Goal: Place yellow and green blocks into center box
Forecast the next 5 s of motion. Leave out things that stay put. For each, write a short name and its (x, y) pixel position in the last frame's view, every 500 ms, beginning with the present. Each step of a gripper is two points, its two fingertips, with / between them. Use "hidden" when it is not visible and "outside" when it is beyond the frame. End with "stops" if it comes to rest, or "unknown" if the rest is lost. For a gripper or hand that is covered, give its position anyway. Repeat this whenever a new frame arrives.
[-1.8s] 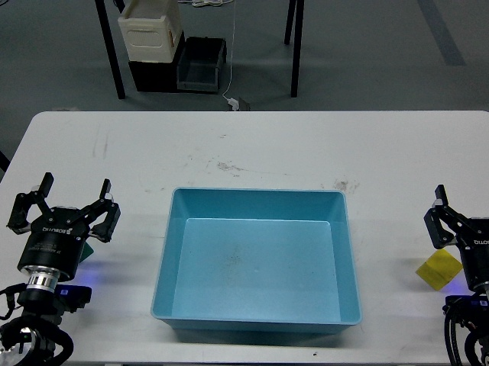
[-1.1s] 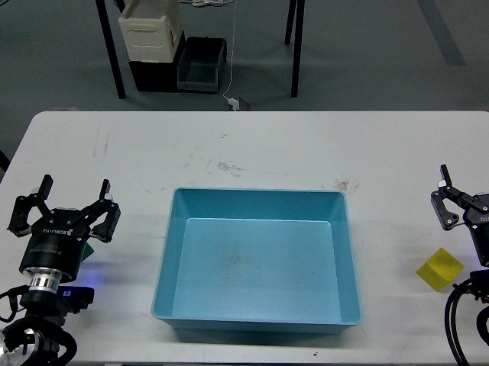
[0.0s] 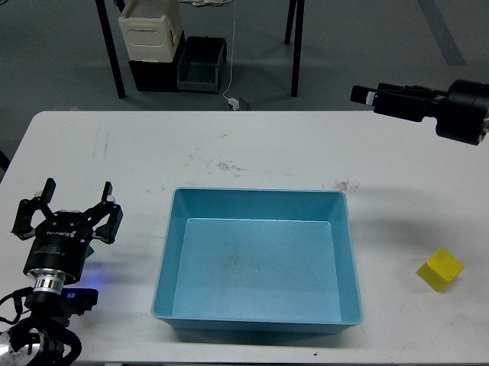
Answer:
yellow block: (440, 269) (440, 269) (440, 269) (440, 269) (440, 269) (449, 239) (405, 139) (324, 128) (286, 207) (267, 250) (260, 269)
left gripper: (50, 179)/(108, 182) (49, 180)/(107, 183) (48, 182)/(106, 184) (49, 183)/(106, 186) (48, 186)/(106, 188) (48, 187)/(105, 188) (45, 186)/(102, 187) (37, 183)/(94, 184) (33, 182)/(91, 182) (23, 172)/(82, 172) (8, 154)/(68, 154)
right gripper: (352, 94)/(379, 89) (390, 169)/(416, 152) (427, 244)/(452, 216) (429, 275)/(453, 243) (424, 282)/(447, 252) (433, 251)/(456, 224) (387, 154)/(415, 124) (309, 147)/(332, 110) (278, 225)/(289, 190) (258, 235)/(266, 199) (246, 198)/(258, 156)

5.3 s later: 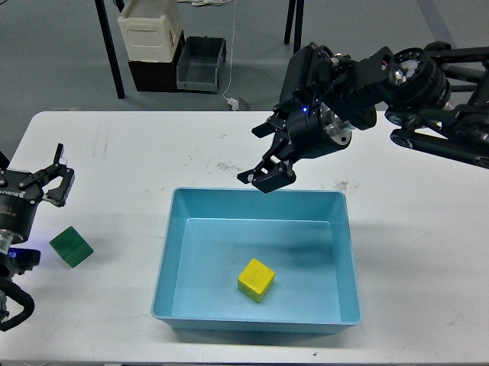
green block: (72, 246) (72, 246) (72, 246) (72, 246) (72, 246) (72, 246) (72, 246) (72, 246) (73, 250) (61, 185) (125, 159)
left gripper: (0, 145)/(60, 145) (0, 105)/(15, 104) outside outside (44, 186)/(74, 222) (54, 203)/(80, 239) (60, 216)/(84, 249) (61, 227)/(84, 257) (76, 232)/(92, 251) (64, 166)/(82, 187) (129, 136)/(145, 163)
right gripper: (239, 178)/(254, 132) (168, 102)/(198, 73) (273, 65)/(297, 59) (377, 99)/(393, 98) (480, 133)/(487, 137) (482, 140)/(487, 143) (482, 144)/(487, 148) (482, 147)/(487, 150) (485, 150)/(487, 154) (485, 151)/(487, 155) (484, 155)/(487, 158)

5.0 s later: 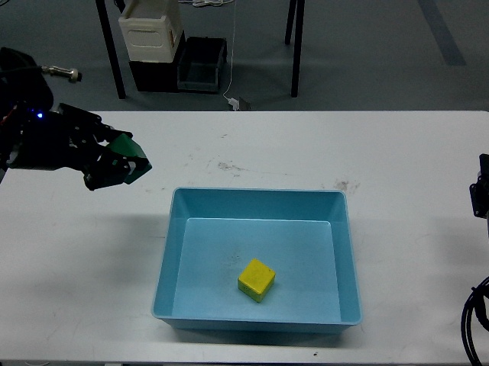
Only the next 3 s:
green block: (126, 159) (242, 229) (228, 236) (230, 244) stops
left gripper: (131, 136)/(147, 162) (258, 210)/(258, 246) (244, 217)/(245, 249) (252, 197)/(260, 224) (238, 130)/(266, 149) (69, 82)/(122, 117) (19, 148)/(82, 165)
right gripper: (484, 156)/(487, 159) (481, 160)/(487, 163) (478, 161)/(487, 164) (477, 160)/(487, 163) (470, 158)/(487, 160) (441, 159)/(487, 156) (442, 180)/(487, 177)

